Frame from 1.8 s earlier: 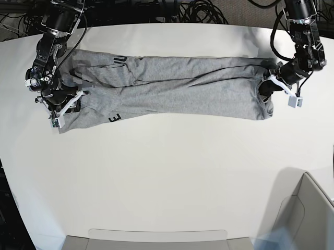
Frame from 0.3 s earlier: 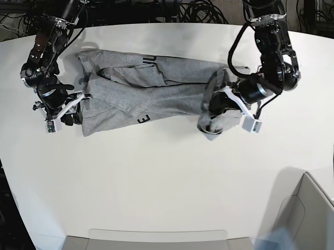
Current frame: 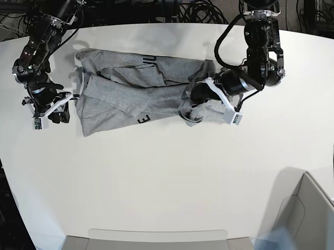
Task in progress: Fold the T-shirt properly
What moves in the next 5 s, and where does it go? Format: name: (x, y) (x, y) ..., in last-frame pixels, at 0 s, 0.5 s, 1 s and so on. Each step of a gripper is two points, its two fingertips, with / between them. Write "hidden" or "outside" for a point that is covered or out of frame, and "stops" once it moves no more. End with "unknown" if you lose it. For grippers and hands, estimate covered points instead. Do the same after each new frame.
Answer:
robot's left gripper: (194, 94)/(192, 93) (179, 89)/(178, 89) (175, 88)/(168, 87) (187, 96)/(182, 97) (160, 71)/(155, 71) (157, 96)/(152, 94) (161, 89)/(156, 88) (143, 96)/(138, 94) (170, 95)/(164, 94) (169, 90)/(164, 89) (169, 90)/(164, 88)
robot's right gripper: (64, 121)/(57, 121) (62, 121)/(55, 121) (63, 118)/(55, 118) (62, 118)/(55, 118) (61, 118)/(53, 117) (55, 118)/(47, 117) (49, 117)/(42, 117) (43, 112)/(37, 111) (60, 91)/(52, 90) (87, 90)/(79, 89) (111, 95)/(103, 95)

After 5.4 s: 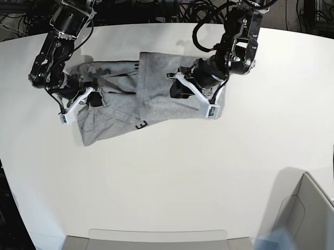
gray T-shirt with black lettering: (148, 94) (112, 106) (119, 107) (132, 105) (140, 101) (146, 98) (146, 98) (146, 98) (154, 102) (164, 105) (166, 104)
robot's left gripper: (175, 92)/(169, 90) (209, 90)/(204, 91) (235, 86)/(230, 87) (235, 85)/(230, 86) (235, 85)/(230, 86) (235, 84)/(230, 86) (176, 86)/(175, 86) (140, 68)/(140, 67) (171, 84)/(171, 84) (208, 118)/(207, 118) (174, 86)/(174, 86)
robot's right gripper: (91, 105)/(89, 105) (65, 133)/(62, 133) (113, 129)/(111, 131) (147, 105)/(146, 107) (164, 95)/(158, 105) (164, 119)/(154, 128) (88, 126)/(88, 126) (97, 104)/(97, 104) (100, 88)/(100, 88) (122, 107)/(121, 108) (140, 113)/(140, 113)

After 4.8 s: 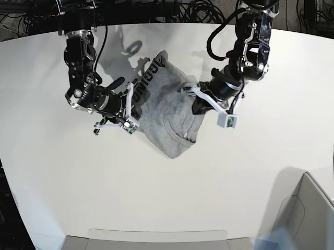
gray T-shirt with black lettering: (164, 105) (169, 104) (172, 104) (172, 105) (173, 108) (174, 111) (233, 125) (264, 124) (268, 120) stops
robot's left gripper: (188, 107)/(187, 107) (174, 83)/(174, 83) (203, 118)/(203, 118) (183, 85)/(182, 85) (175, 100)/(175, 100) (167, 84)/(167, 84) (240, 99)/(239, 99) (262, 101)/(261, 101) (304, 116)/(304, 116) (301, 54)/(300, 54) (294, 4)/(293, 4)
robot's right gripper: (135, 117)/(135, 117) (143, 105)/(143, 105) (151, 103)/(151, 103) (145, 114)/(145, 114) (113, 139)/(113, 139) (85, 106)/(85, 106) (85, 105)/(84, 105) (84, 104)/(84, 104) (68, 87)/(68, 87) (72, 29)/(71, 30) outside

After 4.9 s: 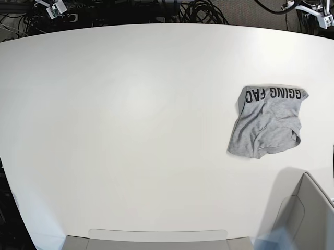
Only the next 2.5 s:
robot's left gripper: (296, 13)/(296, 13) outside outside outside outside outside
robot's right gripper: (77, 2)/(77, 2) outside outside outside outside outside

